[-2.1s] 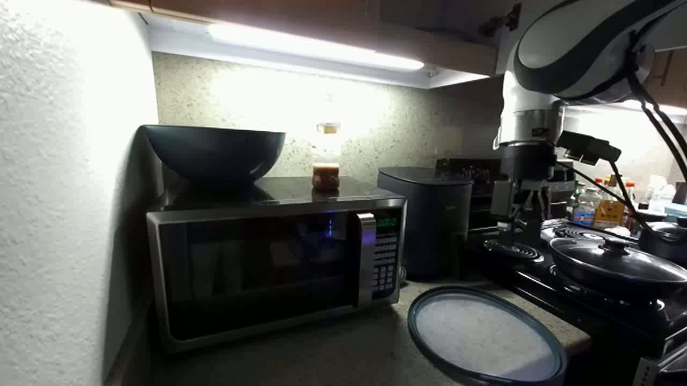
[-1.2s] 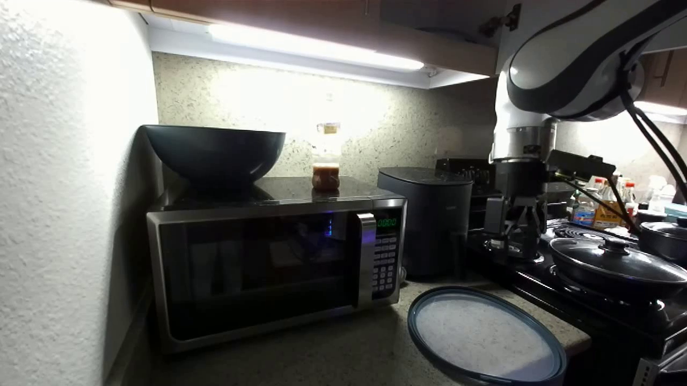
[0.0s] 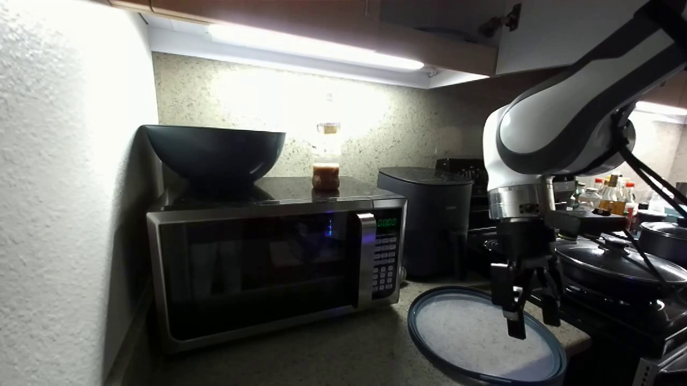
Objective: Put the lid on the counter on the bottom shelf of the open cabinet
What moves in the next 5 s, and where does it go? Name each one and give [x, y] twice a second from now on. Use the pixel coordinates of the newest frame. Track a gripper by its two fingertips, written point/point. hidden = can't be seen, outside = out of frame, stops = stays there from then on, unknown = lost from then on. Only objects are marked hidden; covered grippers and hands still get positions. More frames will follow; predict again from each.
gripper: [552, 325]/[519, 337] [559, 368]/outside [567, 364]/outside [560, 355]/outside [533, 342]/[529, 378] [528, 341]/[525, 377] [514, 339]/[511, 374] [521, 353]/outside [517, 356]/outside [508, 363]/outside [502, 362]/outside

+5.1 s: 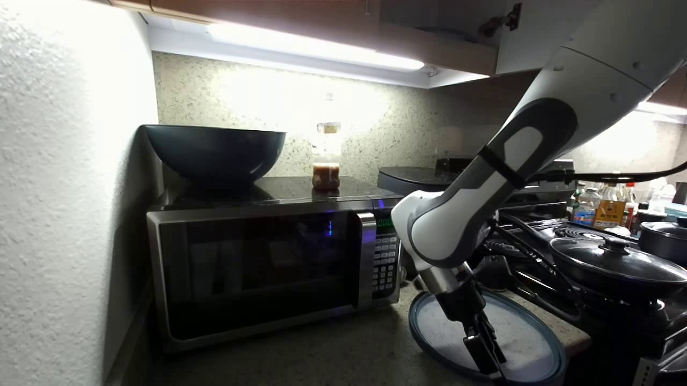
round translucent lid with blue rim: [488, 338] [495, 338] [512, 344] [520, 340] [520, 342] [520, 342] [520, 342] [516, 340] [501, 332] [502, 324] [502, 327]
gripper: [502, 364]/outside [496, 373]/[495, 382] [494, 368]/[493, 369] [502, 354]/[499, 359] [499, 346]/[489, 362] [487, 344]/[473, 367] [480, 354]/[466, 376] [477, 355]/[467, 369] [475, 358]/[473, 362] [481, 345]/[479, 349] [506, 312]/[504, 315]

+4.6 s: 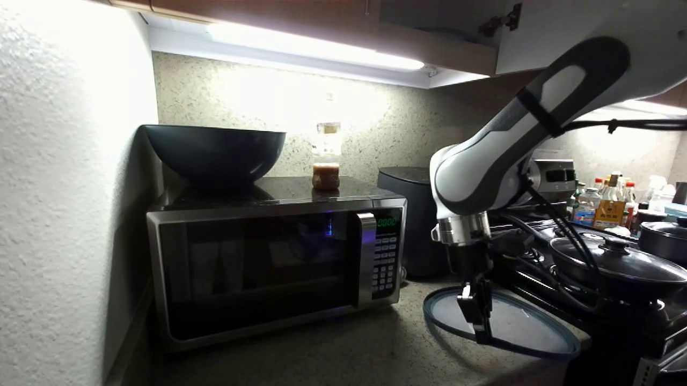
gripper: [486, 340]/[484, 344] [511, 308]/[509, 312] [514, 307]/[510, 315] [496, 308]/[485, 324] [493, 323]/[481, 344] [493, 334]/[485, 359] [523, 337]/[523, 376] [513, 335]/[510, 374] [496, 343]/[489, 382] [500, 341]/[492, 382] [517, 333]/[505, 373]

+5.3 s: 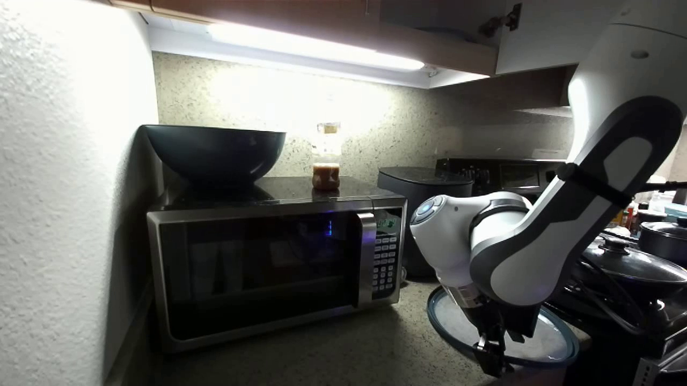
round translucent lid with blue rim: [502, 326] [503, 324] [511, 320] [518, 315] [528, 307] [544, 290] [574, 276] [571, 254] [565, 189] [580, 173] [562, 109]
gripper: [518, 340]/[509, 371] [515, 352]/[511, 363] [506, 335]/[504, 341] [513, 307]/[511, 312] [513, 312]/[510, 318] [525, 283]/[521, 288] [542, 266]/[536, 270] [536, 250]/[530, 255] [548, 162]/[540, 165] [562, 152]/[554, 155] [538, 83]/[531, 84]

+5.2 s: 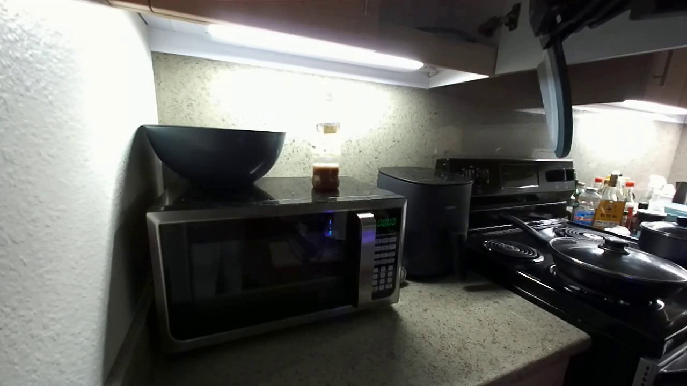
round translucent lid with blue rim: [555, 84] [564, 78] [549, 49] [542, 28] [535, 10] [503, 1] [460, 0] [472, 0] [470, 0] [450, 0] [441, 0]
gripper: [549, 46]/[541, 46] [555, 35]/[548, 35] outside outside outside outside outside outside outside outside outside

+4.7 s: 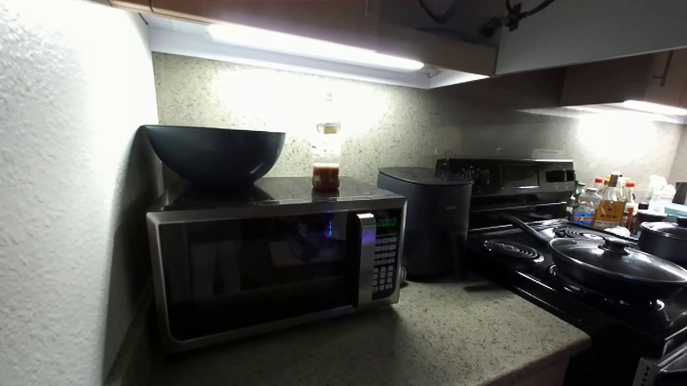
round translucent lid with blue rim: [440, 0] [440, 0] [442, 0] [450, 2] [460, 7] [462, 7] [467, 7] [469, 7] [471, 7] [454, 5] [435, 3]

